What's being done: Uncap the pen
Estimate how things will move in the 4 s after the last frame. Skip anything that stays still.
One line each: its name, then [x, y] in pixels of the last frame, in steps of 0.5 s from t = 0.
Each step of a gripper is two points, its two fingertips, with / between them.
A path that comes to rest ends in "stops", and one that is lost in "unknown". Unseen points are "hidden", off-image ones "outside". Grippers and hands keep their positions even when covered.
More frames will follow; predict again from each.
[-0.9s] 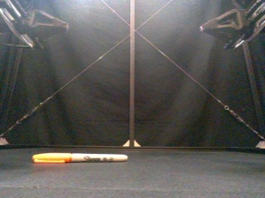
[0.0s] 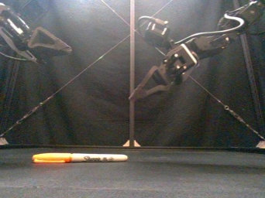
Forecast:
marker pen with orange cap: [80, 158] [80, 158] [80, 158] [82, 158] [96, 107] [105, 70] stops
robot's left gripper: [60, 47]/[60, 47] [58, 51]/[58, 51] [58, 51]/[58, 51] [58, 52]/[57, 50] [69, 45]/[62, 35] [80, 58]/[73, 43] [84, 70]/[79, 55] [86, 77]/[82, 63] [88, 78]/[86, 64]
robot's right gripper: [137, 84]/[137, 84] [113, 107]/[111, 111] [113, 131]/[110, 132] [114, 139]/[113, 139] [120, 96]/[120, 98] [125, 66]/[124, 69] stops

